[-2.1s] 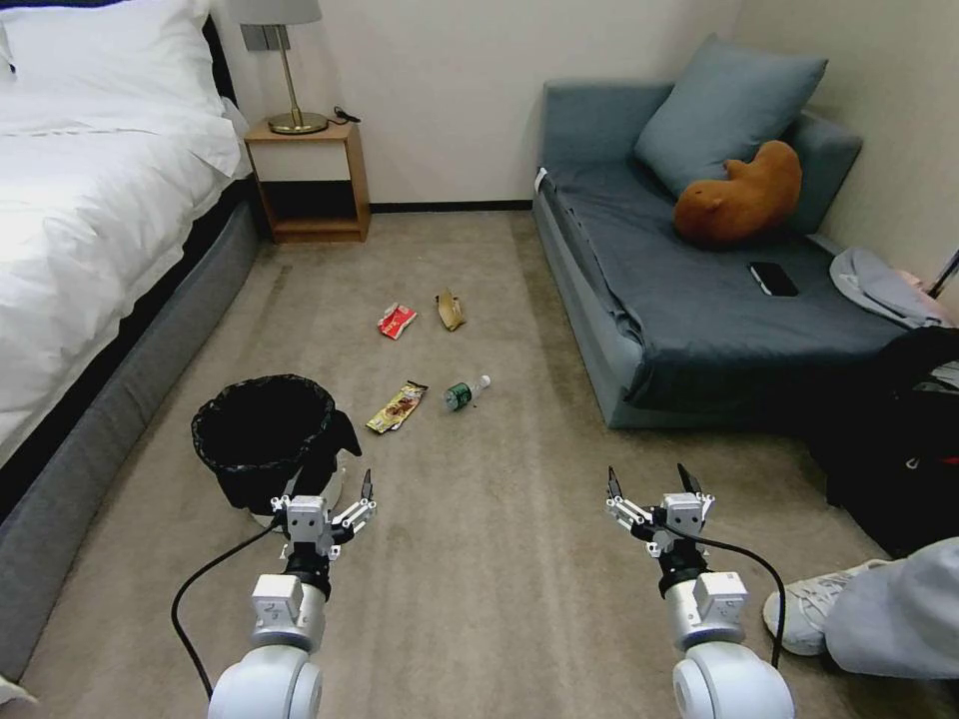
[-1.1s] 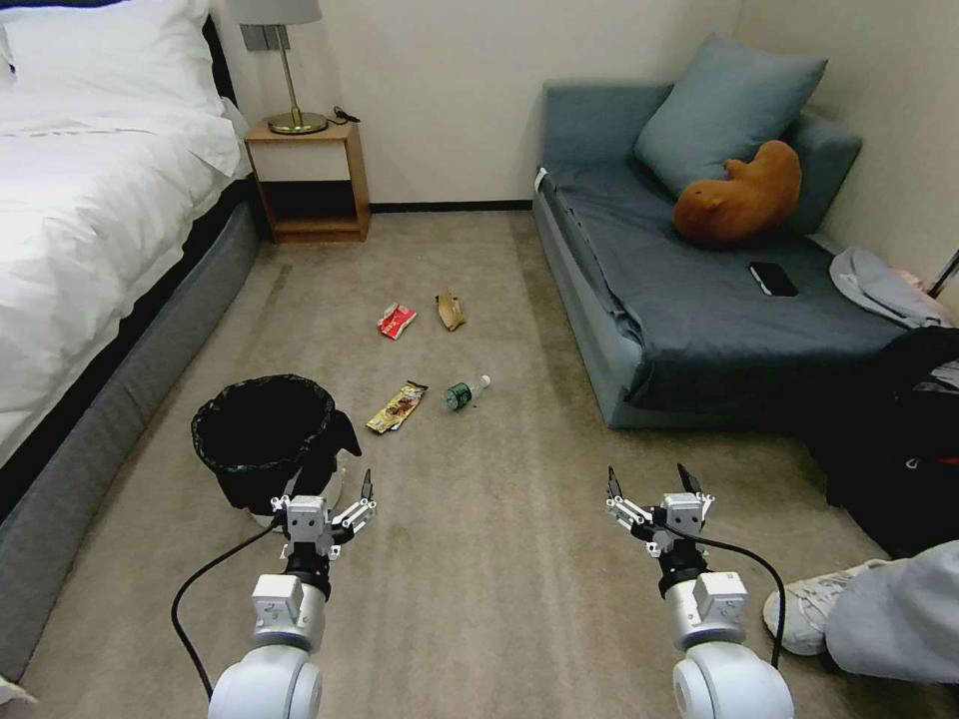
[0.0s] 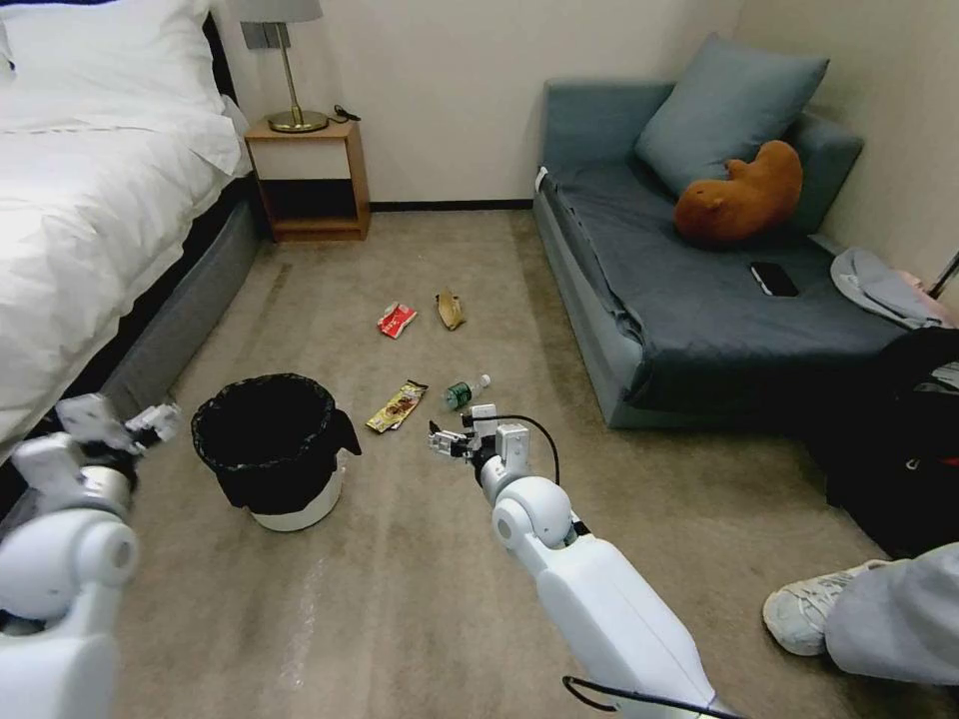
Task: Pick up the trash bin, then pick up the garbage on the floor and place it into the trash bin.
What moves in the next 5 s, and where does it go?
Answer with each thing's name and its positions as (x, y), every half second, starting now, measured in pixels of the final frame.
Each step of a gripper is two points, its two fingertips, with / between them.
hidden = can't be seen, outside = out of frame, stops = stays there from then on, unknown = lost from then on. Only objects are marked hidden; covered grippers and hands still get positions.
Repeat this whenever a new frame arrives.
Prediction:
trash bin with black liner: (274, 449) (274, 449) (274, 449) (274, 449) (274, 449) (274, 449) (274, 449) (266, 447) (230, 430) (213, 403) (194, 398)
robot's left gripper: (98, 423)/(176, 403) (78, 405)/(156, 384) (98, 421)/(166, 398) (133, 434)/(188, 411) (158, 440)/(210, 420) (178, 442)/(226, 424) (189, 453)/(223, 439) (199, 442)/(204, 440) (166, 414)/(169, 413) (145, 383)/(148, 382) (113, 369)/(116, 369)
robot's right gripper: (485, 420)/(433, 426) (502, 388)/(451, 399) (503, 401)/(453, 412) (505, 408)/(455, 417) (505, 415)/(455, 424) (498, 414)/(448, 425) (496, 424)/(446, 434) (487, 422)/(437, 434) (497, 391)/(447, 399) (525, 387)/(475, 393) (515, 392)/(468, 396)

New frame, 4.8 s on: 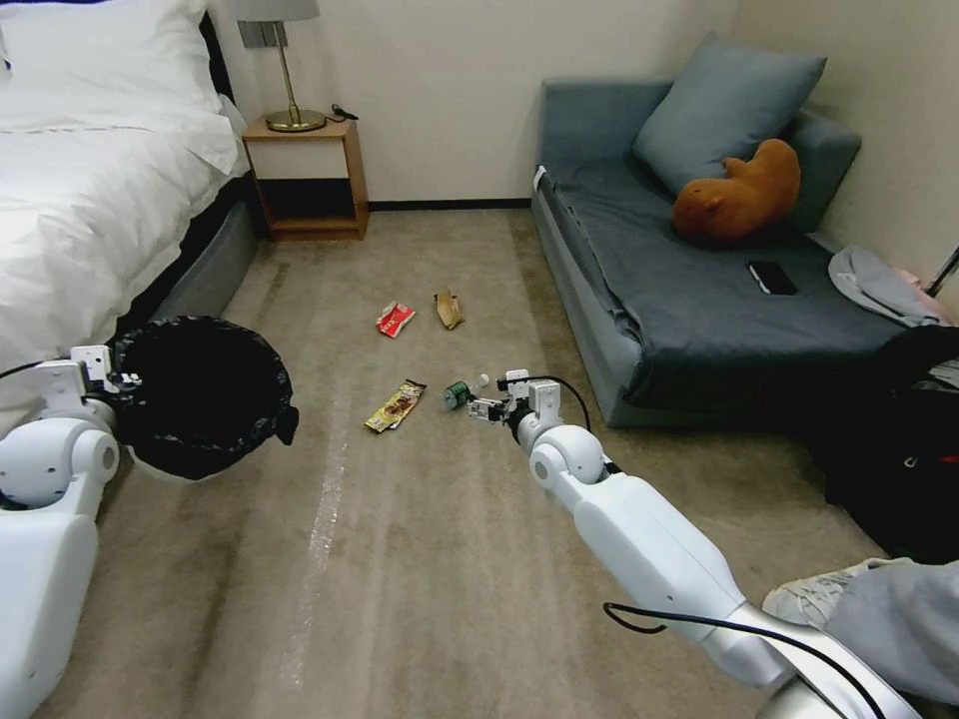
yellow snack wrapper: (397, 407) (397, 407) (397, 407) (397, 408) (396, 409) (394, 415) (393, 426) (391, 438) (388, 452) (385, 466) (382, 482)
robot's left gripper: (125, 372)/(128, 371) (101, 375)/(104, 374) (93, 377)/(97, 377) (115, 372)/(118, 372) (121, 373)/(124, 372) (118, 372)/(121, 372) (112, 368)/(115, 368) (114, 362)/(117, 361) stops
robot's right gripper: (519, 389)/(471, 395) (514, 389)/(467, 393) (528, 387)/(482, 389) (564, 386)/(517, 386) (563, 386)/(517, 386) (557, 389)/(511, 390) (553, 390)/(507, 391) (553, 388)/(507, 390) (562, 394)/(516, 396) (534, 396)/(488, 401) (515, 399)/(470, 408)

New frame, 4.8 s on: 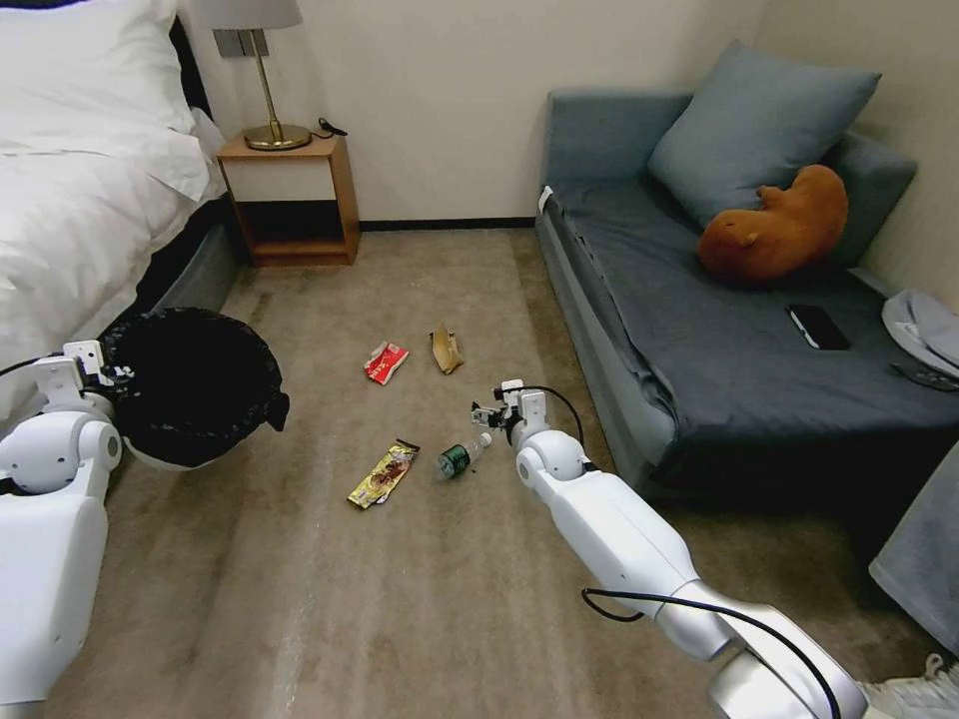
trash bin with black liner: (190, 388) (191, 389) (192, 389) (194, 391) (195, 394) (197, 395) (201, 395) (206, 397) (223, 398) stops
yellow snack wrapper: (384, 475) (380, 492) (377, 510) (374, 530) (372, 551) (370, 565) (367, 574) stops
robot's left gripper: (116, 365)/(119, 364) (123, 365)/(126, 365) (117, 367)/(120, 367) (121, 369)/(124, 368) (119, 374)/(121, 374) (125, 375)/(127, 375) (126, 375)/(128, 374) (129, 378)/(132, 378) (151, 381)/(154, 380) stops
robot's right gripper: (520, 397)/(475, 404) (507, 405)/(462, 415) (496, 405)/(451, 416) (494, 410)/(449, 422) (471, 425)/(426, 442) (463, 432)/(420, 453) (429, 465)/(389, 495) (412, 500)/(375, 536) (400, 525)/(367, 567) (379, 551)/(348, 599) (362, 569)/(337, 624)

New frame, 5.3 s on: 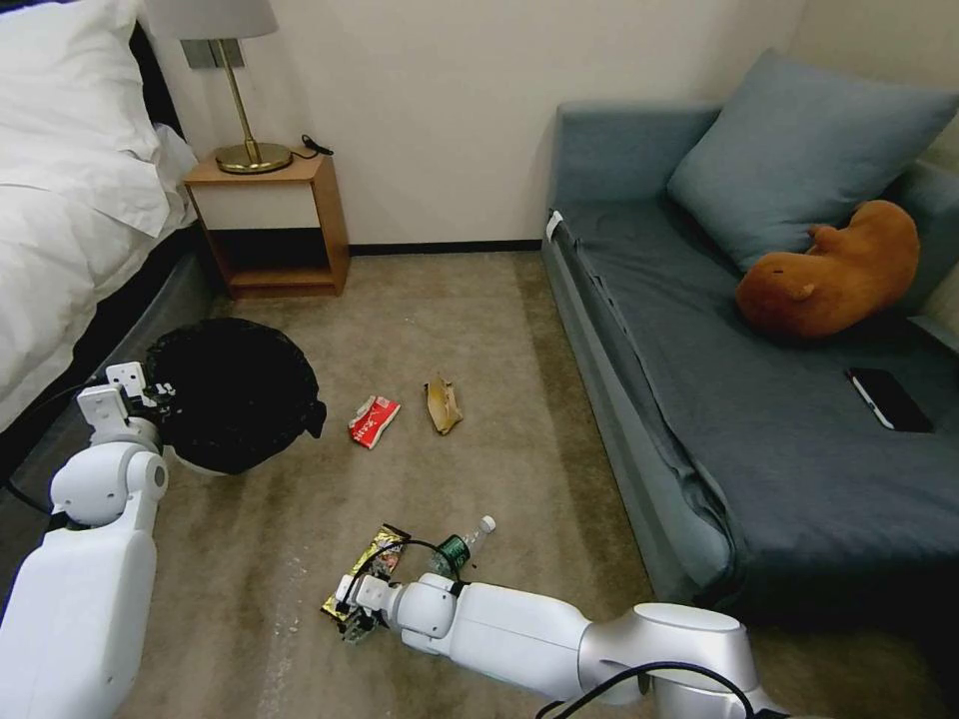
yellow snack wrapper: (367, 574) (367, 574) (367, 574) (367, 574) (368, 571) (371, 557) (373, 545) (382, 520) (397, 505) (370, 529) (367, 532)
robot's right gripper: (364, 569)/(341, 624) (375, 565)/(355, 620) (379, 572)/(363, 618) (383, 580)/(370, 618) (380, 587)/(371, 615) (373, 584)/(373, 586) (364, 572)/(364, 572) (375, 531)/(375, 531) (383, 503)/(383, 503) (396, 486)/(396, 487) (396, 499)/(396, 500)

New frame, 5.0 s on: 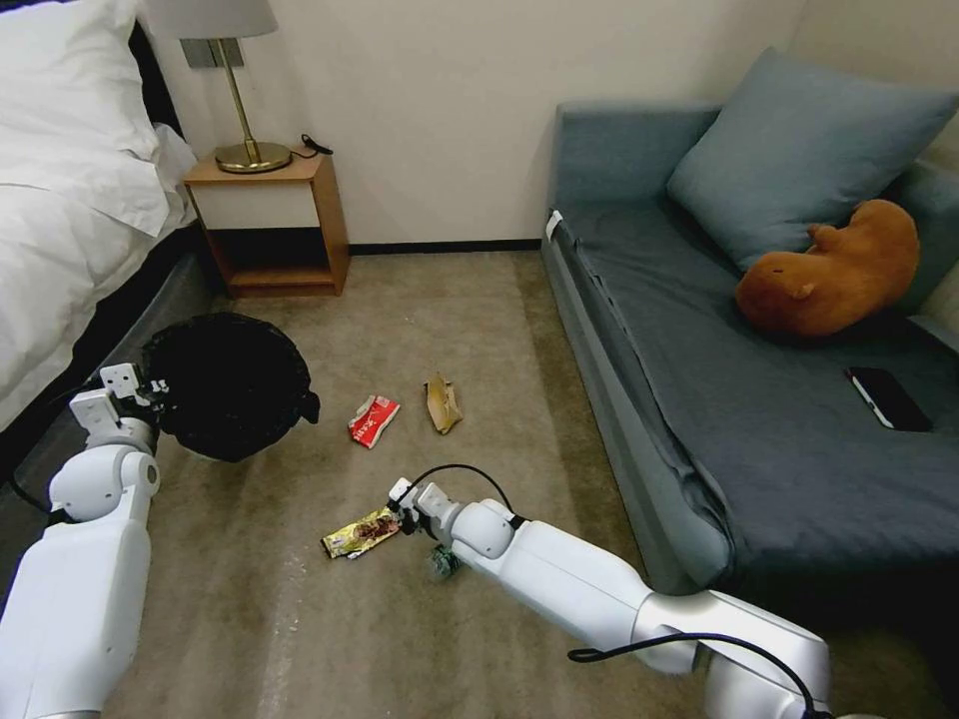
trash bin with black liner: (225, 386) (225, 376) (201, 386) (199, 389) (203, 393) (207, 392) (210, 391) (214, 388) (218, 388) (221, 390) (225, 393)
yellow snack wrapper: (367, 532) (367, 532) (367, 532) (367, 532) (367, 532) (367, 532) (367, 532) (367, 533) (368, 540) (371, 550) (376, 561)
robot's left gripper: (154, 375)/(156, 374) (152, 365)/(155, 364) (126, 373)/(128, 373) (120, 377)/(122, 377) (125, 381)/(127, 380) (130, 381)/(132, 380) (135, 381)/(138, 380) (140, 377)/(143, 376) (143, 376)/(145, 375) (149, 379)/(151, 378) (151, 380)/(154, 380)
robot's right gripper: (396, 499)/(396, 500) (387, 502)/(387, 502) (400, 481)/(378, 501) (409, 477)/(371, 511) (398, 477)/(359, 512) (396, 475)/(357, 510) (394, 477)/(355, 513) (396, 478)/(358, 514) stops

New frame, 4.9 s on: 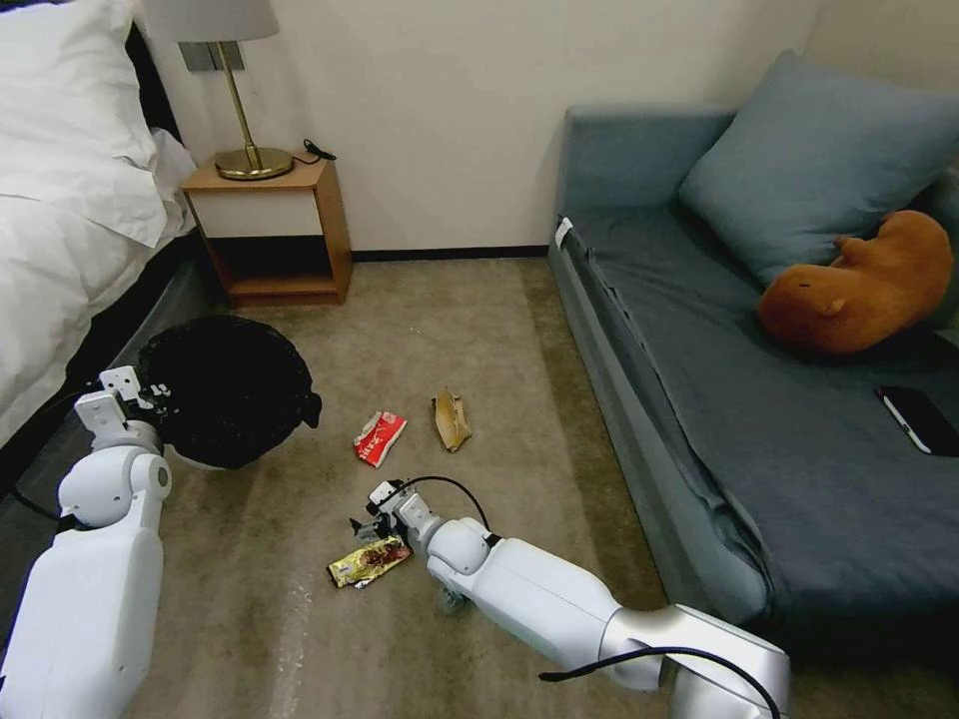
trash bin with black liner: (225, 392) (228, 394) (233, 401) (237, 405) (247, 413) (244, 413) (249, 413) (248, 409) (251, 409) stops
yellow snack wrapper: (375, 559) (381, 568) (385, 575) stops
robot's left gripper: (152, 380)/(154, 380) (156, 382)/(159, 382) (161, 387)/(163, 387) (166, 390)/(168, 390) (175, 401)/(177, 401) (171, 405)/(173, 404) (177, 403)/(179, 403) (174, 402)/(176, 401) (177, 397)/(180, 397) (182, 402)/(185, 401) (185, 406)/(188, 405)
robot's right gripper: (392, 482)/(355, 520) (398, 484)/(361, 522) (404, 488)/(369, 526) (424, 489)/(392, 528) (420, 497)/(398, 543) (417, 523)/(405, 574) (421, 524)/(414, 577) (420, 527)/(423, 580) (428, 539)/(431, 592) (420, 535)/(420, 587) (419, 539)/(419, 576)

